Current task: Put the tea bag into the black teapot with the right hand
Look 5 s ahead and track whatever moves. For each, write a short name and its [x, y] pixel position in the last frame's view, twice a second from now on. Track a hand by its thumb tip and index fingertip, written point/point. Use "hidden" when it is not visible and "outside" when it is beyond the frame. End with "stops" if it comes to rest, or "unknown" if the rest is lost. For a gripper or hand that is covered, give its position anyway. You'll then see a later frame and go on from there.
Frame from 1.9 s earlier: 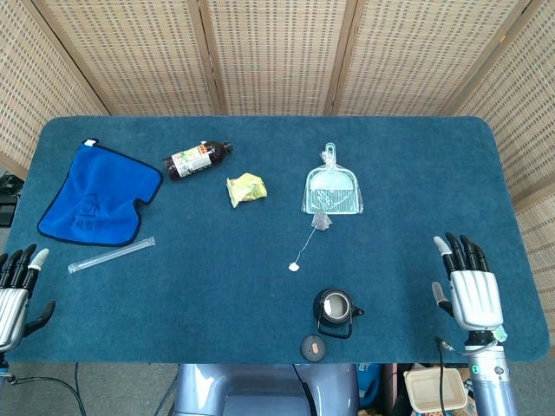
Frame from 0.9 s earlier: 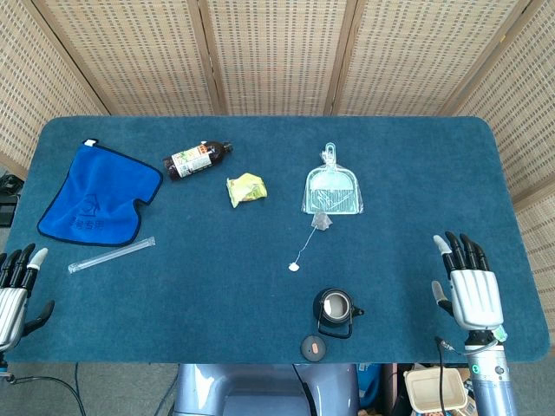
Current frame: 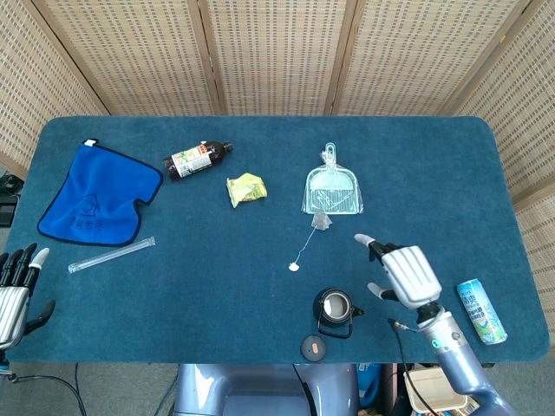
left robot hand: [53, 302]/[47, 250] [51, 296]/[45, 244] [53, 290]/[47, 237] [55, 291]/[49, 238] [55, 292]/[49, 240] stops
right robot hand: [369, 285]/[356, 237] [338, 283]/[319, 248] [312, 276]/[302, 258] [298, 272]/[293, 267] [291, 275]/[284, 265] [288, 274]/[283, 266] [289, 272]/[285, 266] [291, 273]/[289, 267] stops

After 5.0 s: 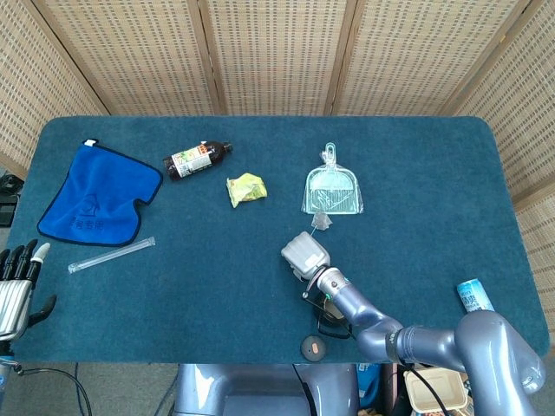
tea bag with string and tag: [321, 223] [321, 223] [321, 223] [321, 223] [304, 244] [301, 263] [306, 294] [311, 293] [323, 293] [331, 294] [336, 300]
right robot hand: [295, 270]/[293, 267] [294, 269]/[293, 267] [293, 269]/[292, 266] [293, 259]/[291, 256] [297, 255]/[297, 250] [308, 266]/[307, 259] [313, 281]/[312, 273] [324, 283]/[324, 275] [336, 286]/[336, 278] [345, 290]/[345, 282] [350, 295]/[350, 288]

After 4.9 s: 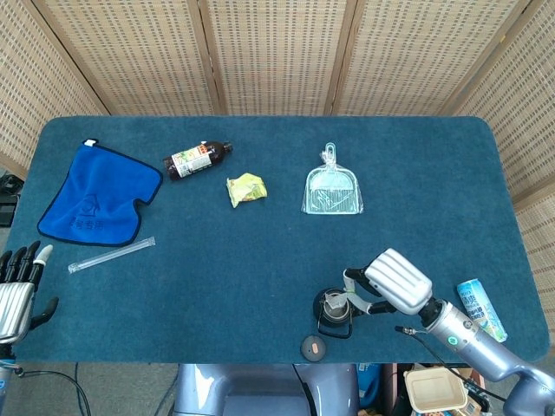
right robot hand: [349, 295]/[349, 288] [352, 297]/[352, 290] [348, 302]/[347, 296] [336, 314]/[333, 308] [326, 314]/[315, 301] [317, 317]/[307, 292] [330, 311]/[317, 299] [340, 312]/[330, 301] [349, 312]/[339, 301] [350, 314]/[339, 303] [349, 306]/[337, 296]

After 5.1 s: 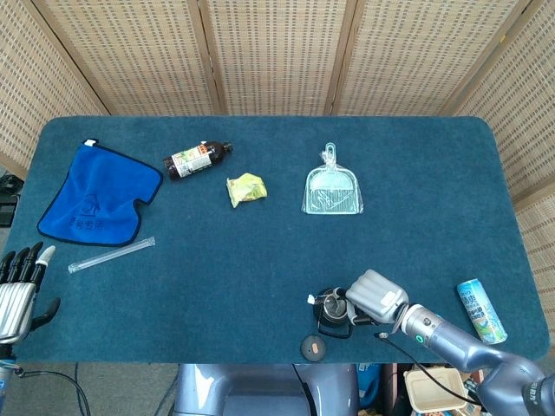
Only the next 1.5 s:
right robot hand: [349, 304]/[336, 294] [364, 271]/[352, 252] [398, 261]/[399, 229] [421, 269]/[430, 231]

